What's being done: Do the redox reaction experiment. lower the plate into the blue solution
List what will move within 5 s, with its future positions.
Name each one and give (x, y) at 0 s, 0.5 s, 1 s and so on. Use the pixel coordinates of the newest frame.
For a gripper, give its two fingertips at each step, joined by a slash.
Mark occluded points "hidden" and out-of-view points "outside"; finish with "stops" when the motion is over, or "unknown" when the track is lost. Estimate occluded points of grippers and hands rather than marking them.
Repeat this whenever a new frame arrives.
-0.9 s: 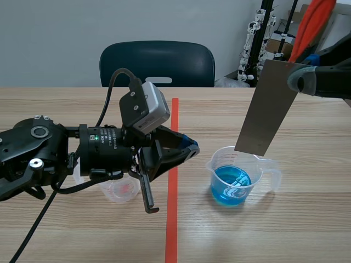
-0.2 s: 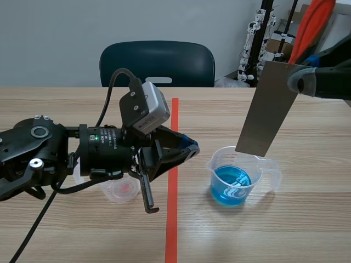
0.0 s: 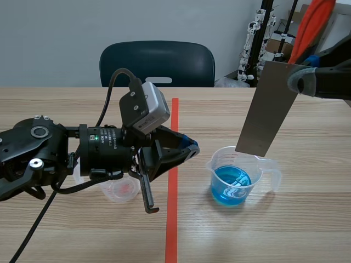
metal plate with red ribbon: (269, 106) (264, 112) (260, 113) (258, 120) (254, 124) (248, 135) (243, 142) (238, 148) (237, 157) (236, 161) (239, 159)
robot's left gripper: (191, 142)/(191, 142) (191, 144)/(191, 144) (164, 139)/(164, 139) (89, 170)/(89, 170) (63, 212)/(74, 233) (62, 228)/outside (74, 260)/outside (66, 241)/outside outside (71, 244)/outside (72, 244)/outside
robot's right gripper: (296, 78)/(296, 78) (290, 84)/(289, 83) (283, 86)/(283, 86) (278, 95)/(278, 95) (272, 101)/(272, 100) (264, 115)/(264, 114) (262, 115)/(262, 114) (252, 128)/(252, 127) (251, 137)/(251, 137) (246, 144)/(246, 144) (251, 142)/(251, 141)

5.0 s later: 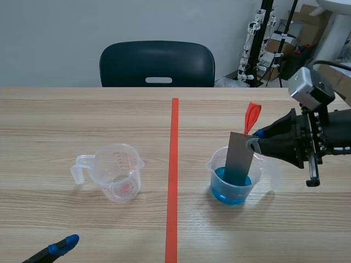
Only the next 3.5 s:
metal plate with red ribbon: (239, 159) (236, 168) (243, 164) stops
robot's right gripper: (251, 142)/(251, 141) (249, 156)/(249, 155) (260, 149)/(260, 149) (260, 148)/(260, 148) stops

